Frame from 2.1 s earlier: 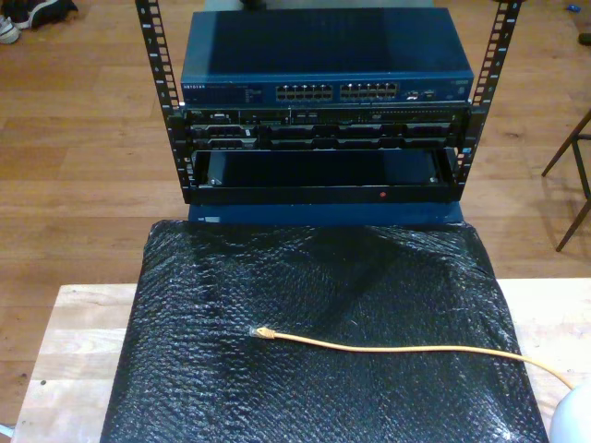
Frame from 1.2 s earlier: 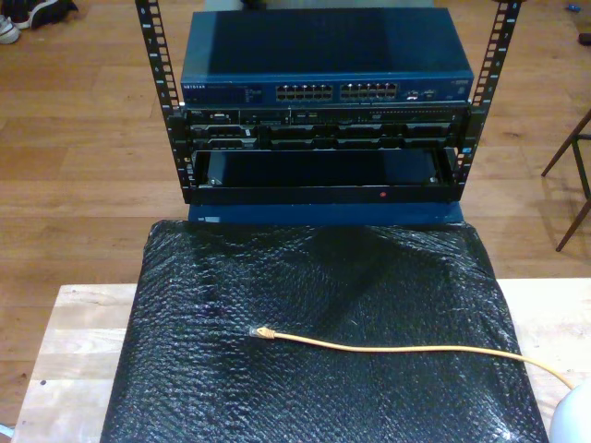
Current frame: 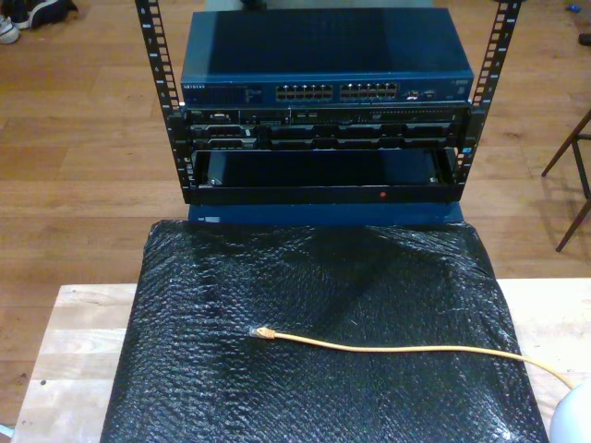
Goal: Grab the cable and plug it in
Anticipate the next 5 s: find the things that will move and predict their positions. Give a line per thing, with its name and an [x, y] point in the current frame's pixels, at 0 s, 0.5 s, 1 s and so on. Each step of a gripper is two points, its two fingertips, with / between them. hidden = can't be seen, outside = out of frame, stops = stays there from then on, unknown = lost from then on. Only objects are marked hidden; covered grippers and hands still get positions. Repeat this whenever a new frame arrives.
robot's left gripper: outside outside outside outside outside outside outside [31, 425]/outside [67, 410]/outside [84, 405]/outside [101, 394]/outside
robot's right gripper: outside outside outside outside outside outside outside outside [581, 323]/[580, 272] [521, 313]/[520, 262] [450, 293]/[452, 240]

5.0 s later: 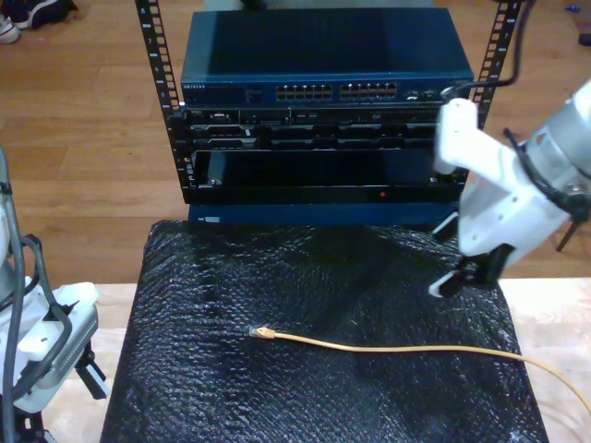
robot's left gripper: [101, 394]/outside [116, 375]/[83, 434] [128, 369]/[98, 424] [137, 356]/[110, 408] [136, 349]/[110, 400] [126, 320]/[106, 371] [101, 318]/[85, 368] [92, 320]/[78, 369] stops
robot's right gripper: [450, 293]/[452, 240] [381, 298]/[382, 243] [340, 320]/[340, 264] [316, 339]/[313, 285] [288, 336]/[287, 285] [278, 347]/[280, 297] [276, 351]/[280, 303] [279, 352]/[282, 305] [274, 348]/[276, 305] [272, 348]/[274, 315] [274, 345]/[276, 316]

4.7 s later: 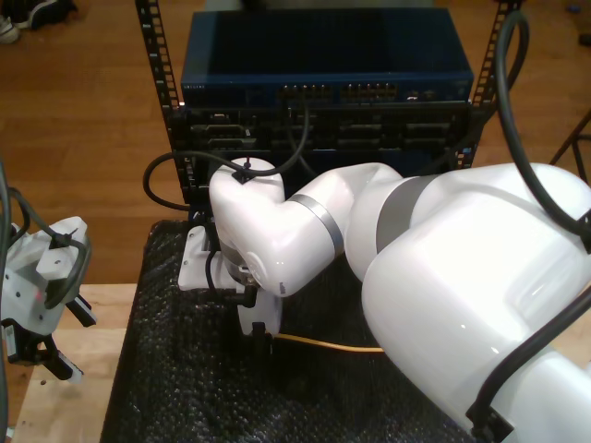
yellow ethernet cable: [425, 349] [425, 349] [425, 349] [425, 349] [425, 345] [428, 334] [438, 313] [448, 288] [446, 282] [441, 289] [438, 288]
robot's left gripper: [94, 321]/[79, 370] [94, 321]/[79, 370] [94, 321]/[80, 370] [94, 320]/[79, 370] [93, 318]/[79, 367] [95, 315]/[81, 364] [115, 294]/[103, 343] [153, 266]/[143, 314] [211, 226]/[201, 277] [250, 189]/[239, 242] [250, 186]/[239, 238]
robot's right gripper: [272, 347]/[275, 316] [278, 340]/[280, 314] [276, 339]/[278, 314] [275, 339]/[276, 319] [275, 338]/[276, 325] [276, 335]/[277, 327] [291, 274]/[293, 265] [304, 223]/[306, 213] [305, 205]/[308, 195] [300, 214]/[303, 205] [310, 208]/[313, 199]

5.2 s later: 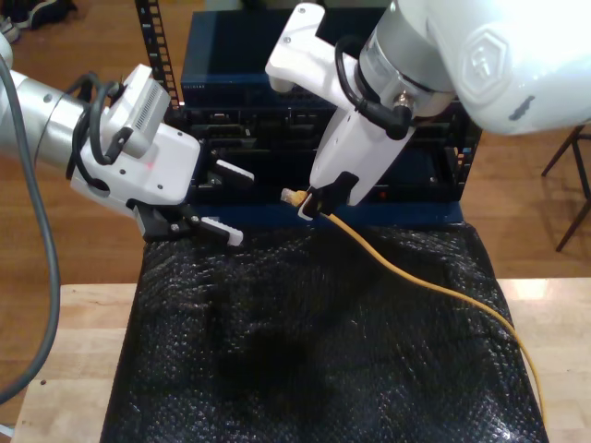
yellow ethernet cable: [440, 289] [432, 289] [428, 288] [424, 284] [422, 287] stops
robot's left gripper: [250, 185]/[239, 237] [270, 178]/[254, 234] [271, 186]/[258, 231] [272, 200]/[262, 235] [267, 194]/[260, 228] [270, 182]/[264, 214] [272, 188]/[266, 214] [270, 195]/[266, 217] [271, 201]/[268, 216] [271, 205]/[269, 212] [274, 211]/[273, 218]
robot's right gripper: [314, 211]/[317, 202] [303, 217]/[305, 208] [295, 211]/[298, 203] [294, 208]/[297, 200] [293, 213]/[296, 204] [288, 217]/[290, 208] stops

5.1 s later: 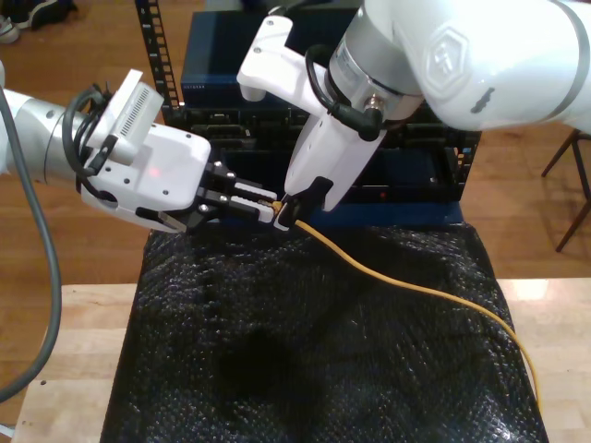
yellow ethernet cable: [422, 289] [423, 283] [426, 287] [417, 269] [411, 262] [406, 262] [406, 261] [406, 261] [404, 265] [402, 268] [400, 272]
robot's left gripper: [275, 213]/[273, 220] [272, 225]/[269, 232] [271, 223]/[269, 230] [255, 210]/[254, 216] [243, 184]/[241, 189] [247, 188]/[245, 193] [250, 188]/[247, 191] [243, 179]/[238, 181] [233, 178]/[226, 179] [230, 184]/[223, 185] [232, 186]/[224, 188]
robot's right gripper: [290, 216]/[292, 208] [291, 214]/[294, 206] [293, 223]/[297, 206] [294, 221]/[307, 164] [292, 211]/[295, 143] [291, 174]/[287, 94] [285, 181]/[273, 94] [267, 192]/[253, 96] [262, 213]/[242, 120] [257, 213]/[237, 125] [252, 196]/[239, 134]

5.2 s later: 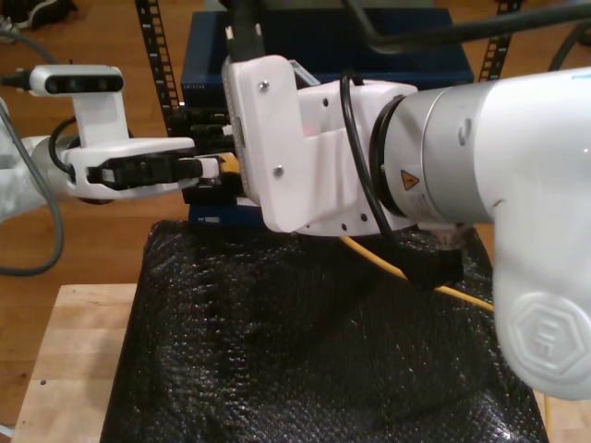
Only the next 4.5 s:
yellow ethernet cable: [399, 273] [400, 271] [403, 267] [407, 263] [409, 260] [410, 258] [411, 257] [413, 256] stops
robot's left gripper: [227, 177]/[219, 178] [227, 176]/[219, 177] [228, 176]/[220, 177] [228, 176]/[220, 177] [228, 176]/[221, 177] [228, 176]/[220, 177] [229, 176]/[221, 178] [234, 177]/[226, 179] [235, 177]/[220, 179] [250, 171]/[194, 180]
robot's right gripper: [252, 195]/[240, 136] [251, 192]/[240, 138] [247, 185]/[241, 152] [246, 178]/[241, 151] [246, 176]/[241, 154] [244, 173]/[241, 157] [245, 175]/[241, 156] [244, 173]/[241, 157] [246, 169]/[244, 157] [246, 163]/[245, 150]

